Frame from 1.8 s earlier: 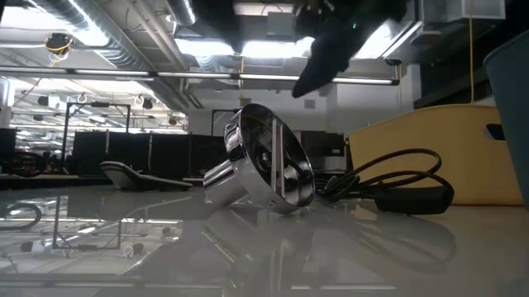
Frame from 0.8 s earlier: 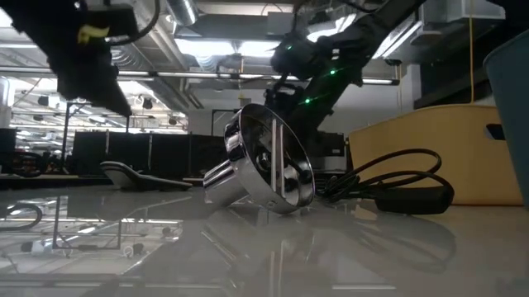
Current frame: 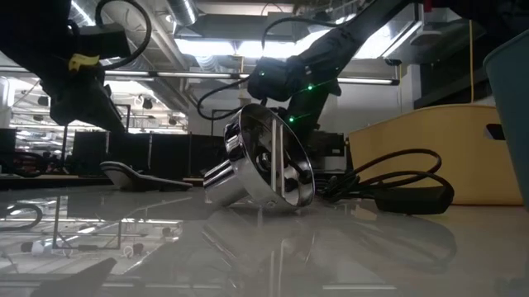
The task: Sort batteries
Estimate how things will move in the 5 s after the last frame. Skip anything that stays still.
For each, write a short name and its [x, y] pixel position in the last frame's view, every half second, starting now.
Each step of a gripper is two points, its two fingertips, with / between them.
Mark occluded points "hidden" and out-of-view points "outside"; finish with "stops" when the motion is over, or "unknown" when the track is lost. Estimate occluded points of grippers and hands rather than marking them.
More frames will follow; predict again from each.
small dark battery: hidden hidden hidden [334, 97] [345, 97] hidden hidden hidden hidden hidden hidden
robot's left gripper: [121, 120]/[125, 131] [123, 121]/[126, 131] [148, 123]/[154, 129] [193, 139]/[201, 144] [215, 166]/[220, 165] [217, 182]/[220, 184] [219, 182]/[222, 183] [218, 182]/[222, 183] [215, 184]/[221, 185] [213, 194]/[220, 197] [216, 192]/[218, 193]
robot's right gripper: [266, 193]/[275, 193] [270, 192]/[271, 192] [273, 136]/[275, 137] [320, 96]/[320, 96] [386, 94]/[386, 94] [426, 122]/[426, 122] [432, 152]/[432, 152] [426, 152]/[425, 151] stops

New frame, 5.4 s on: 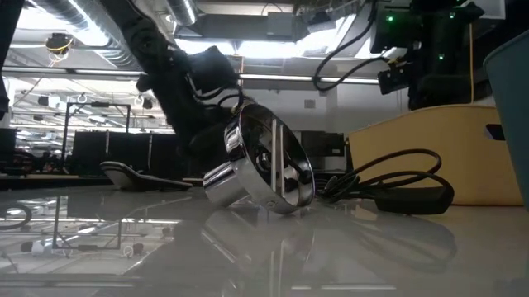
robot's left gripper: [224, 187]/[226, 187] [271, 143]/[273, 142] [360, 33]/[361, 27] outside outside outside outside outside [100, 19]/[98, 21] [97, 51]/[97, 54] [97, 55]/[97, 59]
robot's right gripper: [428, 150]/[425, 149] [426, 129]/[421, 127] [409, 105]/[402, 101] [388, 62]/[385, 62] [389, 60]/[386, 62] [342, 40]/[337, 45] [268, 112]/[275, 113] [243, 150]/[258, 154] [245, 167]/[262, 172] [245, 188]/[264, 194] [258, 195]/[263, 196]

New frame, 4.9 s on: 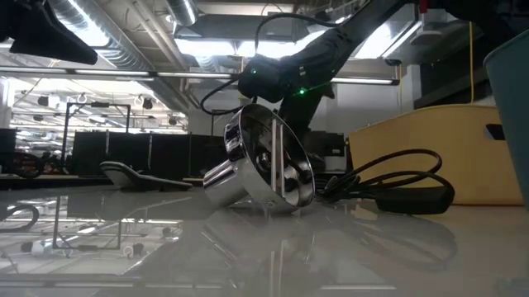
dark cylindrical battery: hidden hidden hidden hidden hidden hidden hidden hidden hidden [311, 104] [360, 70]
robot's left gripper: [97, 55]/[97, 59] [97, 55]/[97, 59] [99, 60]/[98, 62] [142, 75]/[150, 74] [227, 110]/[233, 108] [222, 139]/[226, 137] [212, 176]/[218, 178] [210, 194]/[213, 196] [236, 177]/[237, 176] [325, 65]/[327, 62] [462, 9]/outside
robot's right gripper: [255, 194]/[264, 197] [256, 193]/[260, 194] [255, 146]/[258, 147] [335, 79]/[337, 81] [421, 102]/[422, 102] [449, 129]/[451, 128] [438, 133]/[440, 131] [438, 133]/[440, 131] [440, 133]/[439, 131] [438, 131]/[434, 129] [395, 71]/[394, 72]

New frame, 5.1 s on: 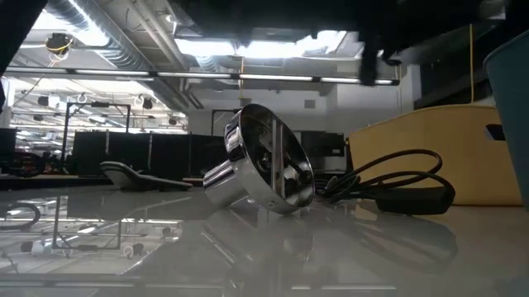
robot's left gripper: outside outside [440, 31]/[461, 8] [276, 89]/[283, 83] [201, 155]/[203, 157] [207, 174]/[211, 175] [218, 172]/[222, 172] [219, 171]/[227, 171] [219, 171]/[227, 172] [219, 171]/[227, 172] [222, 171]/[231, 170]
robot's right gripper: [387, 59]/[387, 60] [384, 47]/[384, 50] [373, 39]/[371, 43] [338, 42]/[331, 47] [320, 76]/[311, 82] [297, 131]/[288, 134] [289, 150]/[280, 151] [291, 166]/[278, 165] [298, 201]/[286, 198] [293, 200]/[291, 199] [289, 189]/[289, 188]

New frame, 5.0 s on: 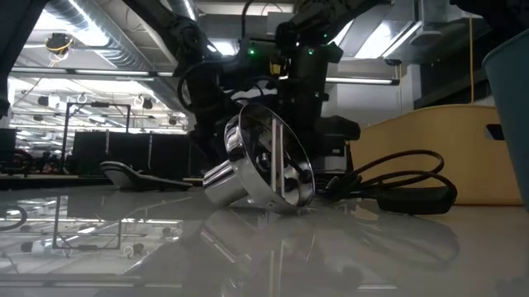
robot's left gripper: [222, 171]/[231, 170] [223, 173]/[233, 172] [224, 185]/[234, 184] [220, 194]/[225, 195] [225, 190]/[227, 190] [275, 132]/[277, 129] [349, 66]/[351, 62] [400, 94]/[403, 92] [388, 115]/[397, 109] [241, 96]/[242, 88] [136, 153]/[138, 152]
robot's right gripper: [289, 189]/[289, 188] [290, 183]/[290, 183] [317, 185]/[317, 185] [335, 171]/[335, 171] [342, 114]/[342, 114] [369, 66]/[369, 66] [376, 54]/[376, 54] [372, 55]/[372, 55] [376, 56]/[376, 56] [363, 82]/[363, 82] [373, 104]/[373, 104]

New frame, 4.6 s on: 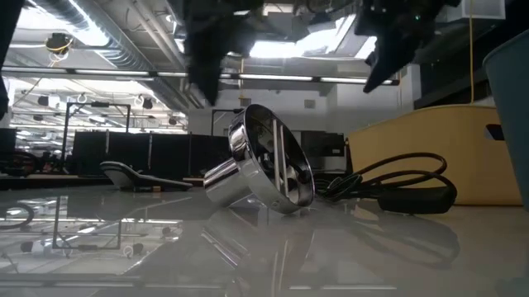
robot's left gripper: [214, 104]/[216, 97] [122, 161]/[124, 162] [122, 179]/[124, 183] [139, 179]/[143, 183] [138, 182]/[143, 184] [153, 184]/[158, 185] [150, 184]/[154, 185] [150, 191]/[155, 193] [150, 191]/[155, 193] [152, 192]/[154, 193] [156, 191]/[156, 191]
robot's right gripper: [367, 91]/[367, 91] [373, 104]/[373, 104] [373, 104]/[373, 104] [373, 103]/[373, 103] [373, 104]/[373, 104] [373, 104]/[373, 104] [373, 104]/[373, 104] [378, 105]/[378, 105] stops

